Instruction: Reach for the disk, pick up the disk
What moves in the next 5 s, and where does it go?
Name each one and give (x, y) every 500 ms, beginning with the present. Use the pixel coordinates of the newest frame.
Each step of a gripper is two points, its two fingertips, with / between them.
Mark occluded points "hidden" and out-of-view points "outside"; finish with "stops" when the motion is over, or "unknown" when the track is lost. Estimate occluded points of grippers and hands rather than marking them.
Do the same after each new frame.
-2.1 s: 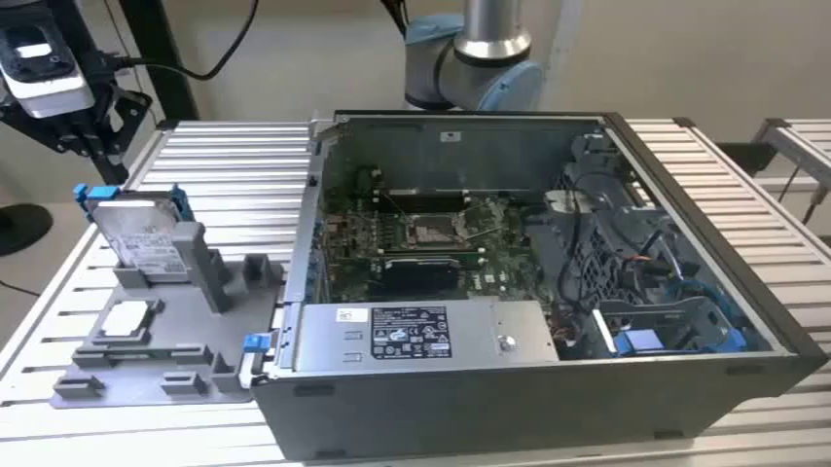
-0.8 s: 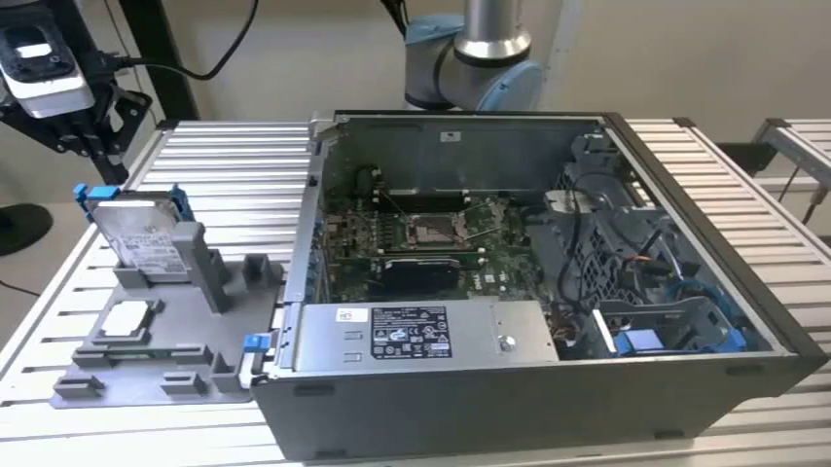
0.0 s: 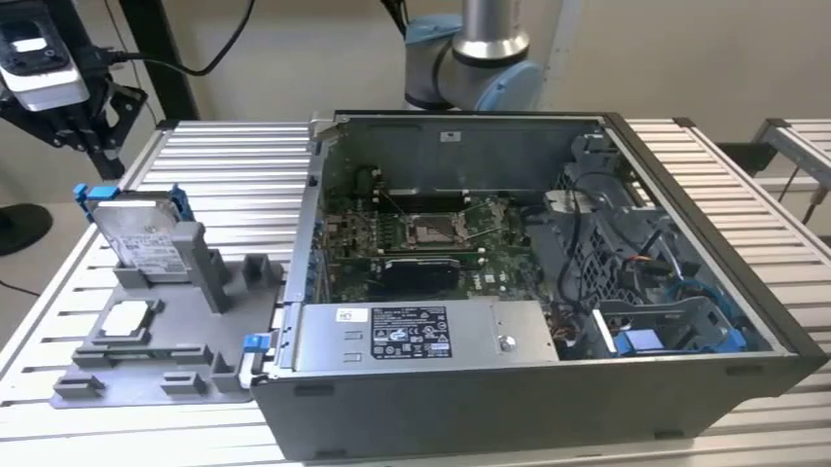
black robot gripper: (109, 176)/(118, 174) (98, 174)/(107, 172) (90, 174)/(99, 171) (85, 174)/(94, 171) stops

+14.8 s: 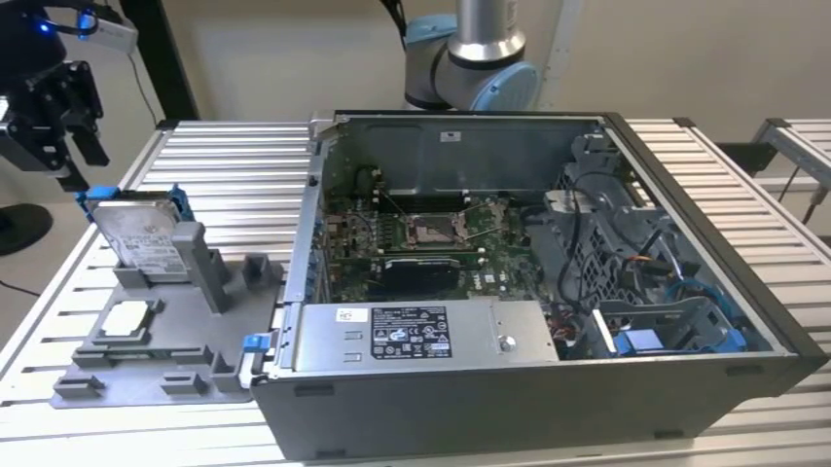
black robot gripper: (77, 189)/(99, 165) (81, 195)/(103, 170) (86, 201)/(106, 175) (91, 209)/(111, 183) (96, 214)/(116, 189) (100, 219)/(121, 195) (104, 224)/(124, 199) (108, 229)/(129, 204) (112, 232)/(132, 208) (115, 235)/(135, 210) (118, 237)/(137, 213)

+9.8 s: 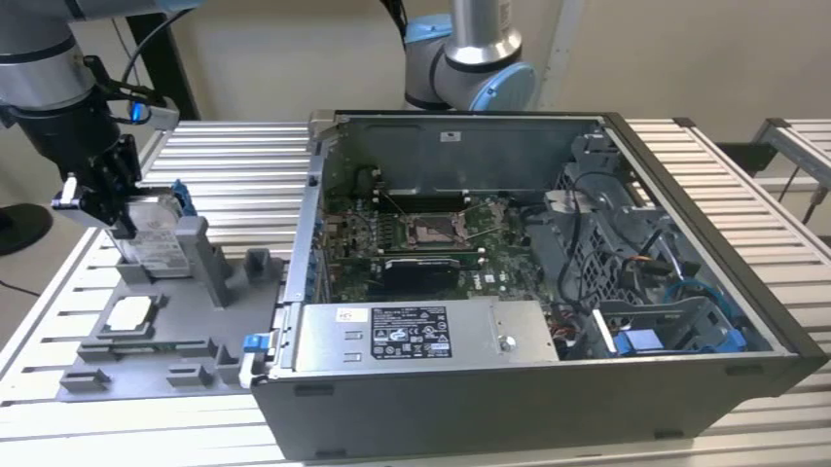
hard disk in blue caddy: (147, 231) (145, 228) (143, 224) (140, 219) (138, 216) (138, 214) (138, 214) (138, 214) (138, 213) (134, 208) (132, 202)
black robot gripper: (126, 237)/(136, 223) (124, 234)/(134, 220) (121, 230)/(131, 216) (118, 226)/(129, 211) (116, 223)/(127, 209) (116, 222)/(126, 208) (116, 222)/(126, 208) (115, 221)/(125, 207) (114, 221)/(125, 206) (111, 214)/(121, 200) (107, 209)/(118, 194)

